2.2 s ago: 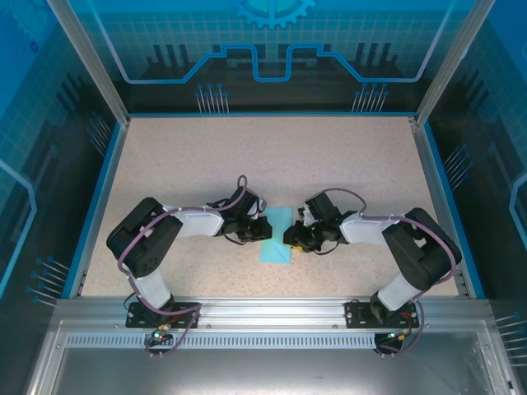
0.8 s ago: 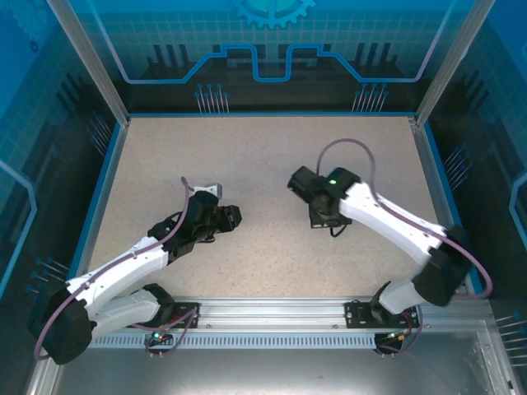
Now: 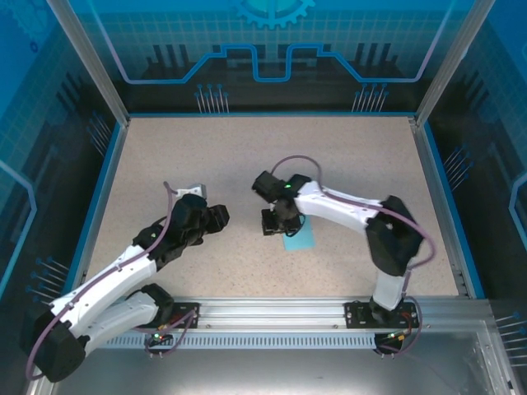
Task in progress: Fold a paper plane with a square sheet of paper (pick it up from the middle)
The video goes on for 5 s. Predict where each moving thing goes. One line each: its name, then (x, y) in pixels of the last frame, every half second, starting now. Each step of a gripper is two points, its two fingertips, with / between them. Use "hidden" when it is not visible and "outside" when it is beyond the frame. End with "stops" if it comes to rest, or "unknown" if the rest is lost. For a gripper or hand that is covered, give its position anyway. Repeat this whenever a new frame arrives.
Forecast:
robot's left gripper: (212, 214)/(224, 211) (241, 217)/(252, 215) (262, 209)/(271, 207) (283, 208)/(287, 207) (284, 213)/(287, 212) (283, 217)/(286, 216) (282, 217)/(285, 217) (282, 217)/(286, 217) (284, 219)/(288, 219) (283, 215)/(293, 214) (288, 237)/(301, 244)
robot's right gripper: (270, 233)/(281, 232) (281, 237)/(284, 238) (278, 238)/(280, 239) (300, 229)/(306, 233) (304, 236)/(312, 241) (304, 236)/(313, 242) (299, 233)/(307, 237) (299, 221)/(307, 227) (301, 229)/(302, 231) stops

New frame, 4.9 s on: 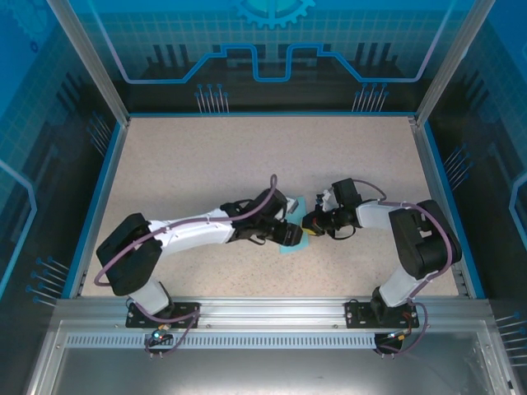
robot's left gripper: (286, 232)/(299, 237) (298, 245)/(311, 257) (297, 245)/(308, 254) (302, 244)/(302, 244) (296, 241)/(296, 241) (291, 239)/(291, 239) (288, 235)/(288, 235) (281, 232)/(281, 232) stops
robot's right gripper: (300, 228)/(300, 228) (301, 230)/(301, 230) (301, 229)/(302, 229) (301, 229)/(303, 231) (303, 227)/(307, 230) (298, 208)/(300, 209) (292, 213)/(294, 214) stops

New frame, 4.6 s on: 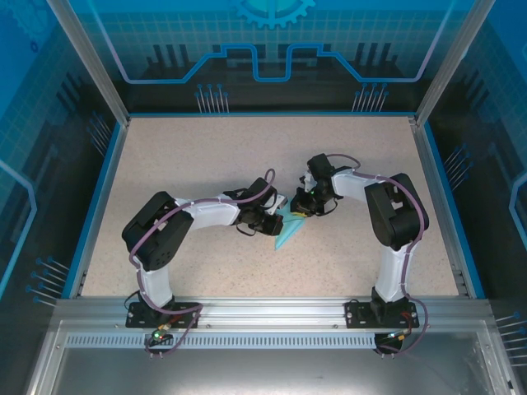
robot's right gripper: (292, 213)/(294, 214) (291, 213)/(294, 214) (299, 210)/(300, 211) (285, 235)/(285, 235) (279, 235)/(279, 235) (289, 227)/(289, 227) (277, 242)/(277, 242) (287, 242)/(287, 242) (292, 213)/(292, 213) stops

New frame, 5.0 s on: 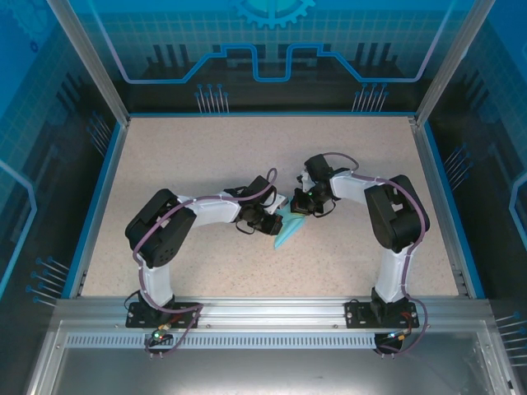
robot's right gripper: (293, 213)/(293, 213) (293, 213)/(293, 213) (305, 215)/(306, 216) (279, 244)/(279, 244) (274, 241)/(274, 241) (273, 243)/(273, 243) (272, 238)/(272, 238) (274, 245)/(274, 245) (282, 234)/(282, 234) (283, 240)/(283, 240) (284, 232)/(284, 232)

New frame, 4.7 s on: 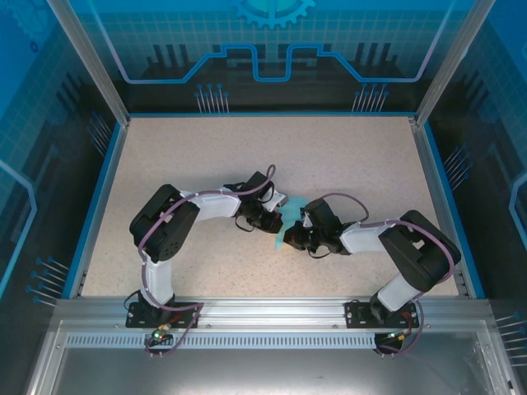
robot's right gripper: (284, 240)/(284, 240) (288, 231)/(288, 231) (291, 235)/(291, 235) (288, 226)/(288, 226) (291, 224)/(291, 224) (290, 228)/(290, 228) (293, 221)/(293, 221) (294, 225)/(294, 225) (299, 221)/(299, 221) (303, 215)/(303, 215) (303, 219)/(303, 219)

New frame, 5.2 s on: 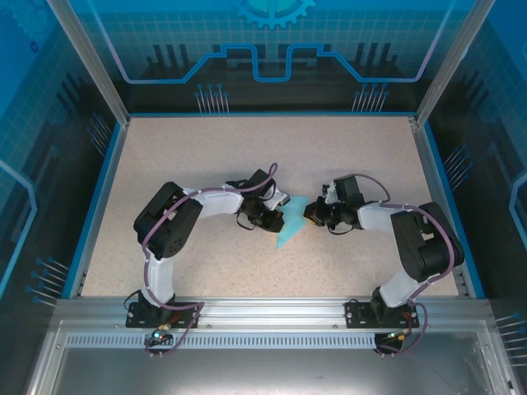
robot's left gripper: (280, 230)/(280, 230) (279, 230)/(281, 230) (277, 214)/(282, 215) (290, 239)/(291, 239) (281, 241)/(281, 241) (278, 245)/(278, 245) (279, 246)/(280, 246) (272, 251)/(272, 251) (288, 220)/(288, 220) (286, 224)/(286, 224) (283, 227)/(283, 227)
robot's right gripper: (303, 216)/(303, 216) (297, 222)/(297, 222) (297, 222)/(297, 222) (297, 222)/(297, 222) (297, 222)/(297, 222) (297, 222)/(297, 222) (297, 222)/(297, 222) (297, 223)/(297, 224) (298, 217)/(299, 218) (302, 219)/(308, 223) (298, 223)/(305, 228)

